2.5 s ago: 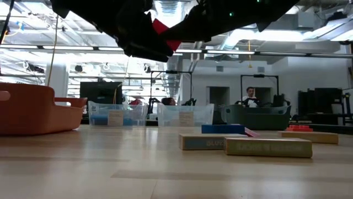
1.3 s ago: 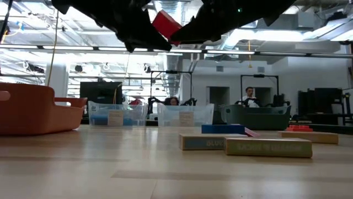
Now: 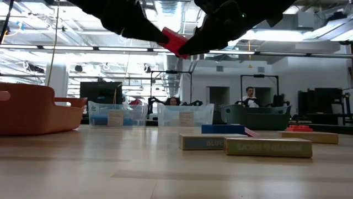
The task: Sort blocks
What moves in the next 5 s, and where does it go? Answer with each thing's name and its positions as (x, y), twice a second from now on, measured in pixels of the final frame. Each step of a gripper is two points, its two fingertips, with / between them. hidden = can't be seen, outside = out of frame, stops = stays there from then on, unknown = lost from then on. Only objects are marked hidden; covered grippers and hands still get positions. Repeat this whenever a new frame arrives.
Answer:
flat red block: (175, 43) (175, 35) (105, 49) hidden hidden hidden hidden hidden hidden hidden hidden
blue studded brick: (223, 130) (223, 130) (223, 130) (223, 130) (222, 130) (222, 130) (221, 130) (213, 110) (199, 75) (192, 60) (185, 41)
robot's left gripper: (167, 39)/(168, 40) (170, 37)/(170, 38) (120, 42)/(119, 40) (27, 78)/(25, 78) (59, 72)/(58, 70) (92, 58)/(93, 54) (100, 51)/(102, 46) (104, 49)/(105, 45) (149, 42)/(144, 48) (171, 45)/(166, 56) (179, 35)/(173, 47)
robot's right gripper: (180, 51)/(177, 54) (176, 41)/(173, 46) (207, 68)/(203, 70) (237, 94)/(234, 89) (226, 62)/(213, 66) (228, 91)/(216, 93) (222, 137)/(210, 131) (214, 133)/(207, 129) (194, 65)/(188, 73) (186, 51)/(180, 62) (179, 32)/(173, 45)

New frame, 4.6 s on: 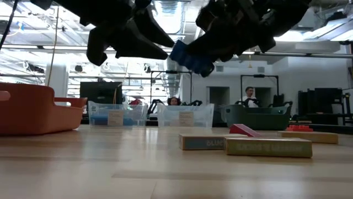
blue studded brick: (191, 57) (184, 37) (185, 36) (156, 62) (127, 88) (109, 108) (108, 118) stops
plain wooden block: (308, 138) (308, 138) (308, 138) (308, 138) (308, 138) (308, 138) (308, 138) (308, 138) (308, 138) (311, 138) (292, 115)
robot's left gripper: (172, 45)/(167, 56) (180, 35)/(174, 46) (181, 31)/(180, 35) (138, 57)/(138, 59) (110, 93)/(113, 94) (106, 97)/(110, 100) (107, 77)/(113, 79) (107, 78)/(111, 79) (105, 79)/(109, 80) (104, 79)/(109, 80) (110, 77)/(113, 78)
robot's right gripper: (185, 50)/(179, 61) (178, 28)/(173, 43) (179, 28)/(172, 47) (203, 45)/(200, 56) (210, 72)/(204, 82) (236, 93)/(231, 97) (239, 101)/(247, 103) (245, 121)/(252, 119) (273, 126)/(273, 121) (294, 145)/(287, 136) (285, 131)/(281, 128)

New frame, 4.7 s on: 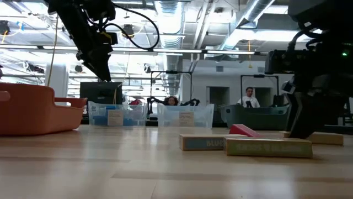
plain wooden block: (312, 138) (279, 99) (230, 99) (181, 98) hidden hidden hidden hidden hidden hidden hidden
red studded brick: hidden (299, 133) (299, 133) (299, 133) (299, 133) (299, 133) (299, 133) (299, 133) (299, 133) (299, 131) (290, 118)
robot's left gripper: (105, 79)/(109, 80) (123, 71)/(125, 71) (141, 70)/(147, 70) (151, 59)/(157, 57) (145, 66)/(151, 66) (144, 67)/(150, 67) (141, 70)/(147, 71) (143, 69)/(149, 69) (143, 69)/(149, 69) (142, 69)/(148, 69) (147, 68)/(151, 68)
robot's right gripper: (294, 144)/(289, 139) (256, 98)/(254, 96) (196, 77)/(198, 77) (172, 94)/(174, 94) (173, 108)/(177, 108) (193, 98)/(195, 98) (239, 112)/(239, 112) (275, 124)/(273, 123) (281, 131)/(276, 131) (281, 144)/(278, 141) (259, 110)/(257, 111)

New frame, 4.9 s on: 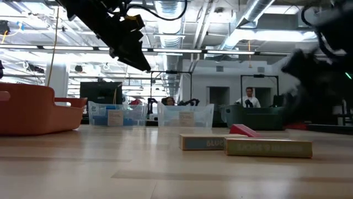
red studded brick: (296, 123) (266, 100) (236, 77) (206, 54) (200, 43) (191, 39) (164, 38) (134, 35) hidden hidden hidden
robot's left gripper: (144, 69)/(149, 69) (176, 55)/(174, 61) (190, 42)/(190, 53) (188, 39)/(188, 51) (195, 28)/(195, 38) (196, 28)/(196, 37) (195, 33)/(195, 37) (137, 45)/(135, 45) (46, 104)/(45, 106) (51, 92)/(49, 95) (67, 85)/(69, 88)
robot's right gripper: (273, 127)/(269, 126) (220, 58)/(218, 68) (191, 43)/(189, 56) (190, 46)/(189, 59) (186, 33)/(184, 47) (170, 24)/(168, 39) (178, 14)/(175, 34) (223, 62)/(221, 71) (227, 69)/(224, 79) (236, 91)/(236, 97) (235, 126)/(241, 124)

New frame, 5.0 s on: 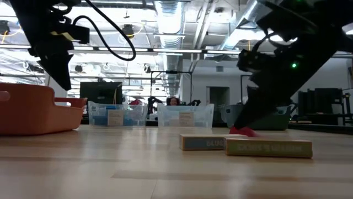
pink wedge block: (244, 132) (253, 121) (260, 112) hidden hidden hidden hidden hidden hidden hidden hidden
wooden block with blue label: (213, 142) (213, 142) (213, 142) (213, 142) (213, 142) (213, 142) (213, 142) (213, 142) (202, 112) (184, 73) (179, 94)
robot's left gripper: (67, 85)/(69, 88) (69, 86)/(71, 88) (112, 61)/(116, 64) (121, 62)/(125, 63) (135, 69)/(138, 67) (172, 84)/(176, 77) (195, 113)/(204, 113) (191, 136)/(200, 139) (194, 141)/(197, 143) (177, 66)/(180, 67) (169, 99)/(171, 100)
robot's right gripper: (235, 126)/(241, 124) (234, 136)/(238, 133) (241, 101)/(244, 99) (245, 102)/(251, 101) (237, 104)/(245, 102) (231, 70)/(236, 73) (250, 70)/(253, 72) (255, 68)/(257, 70) (255, 68)/(257, 70) (254, 70)/(258, 71) (241, 91)/(244, 87)

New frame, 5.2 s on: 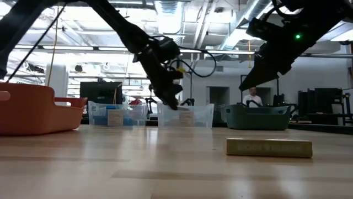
wooden block with green label: (268, 148) (268, 148) (268, 148) (265, 147) (256, 132) (224, 59) (210, 30) (209, 32) (205, 55) (188, 81) (175, 103)
robot's left gripper: (171, 107)/(173, 108) (168, 102)/(173, 104) (173, 75)/(176, 77) (152, 58)/(154, 57) (150, 53)/(150, 51) (168, 30)/(156, 36) (198, 34)/(187, 49) (200, 28)/(197, 32) (196, 59)/(194, 62) (179, 87)/(179, 89) (170, 95)/(173, 96)
robot's right gripper: (240, 88)/(243, 85) (255, 69)/(248, 75) (296, 89)/(268, 98) (277, 149)/(258, 140) (273, 155)/(263, 149) (233, 53)/(227, 61) (220, 33)/(214, 45) (218, 34)/(213, 47) (221, 63)/(216, 74) (235, 77)/(237, 79) (234, 77)/(237, 79)

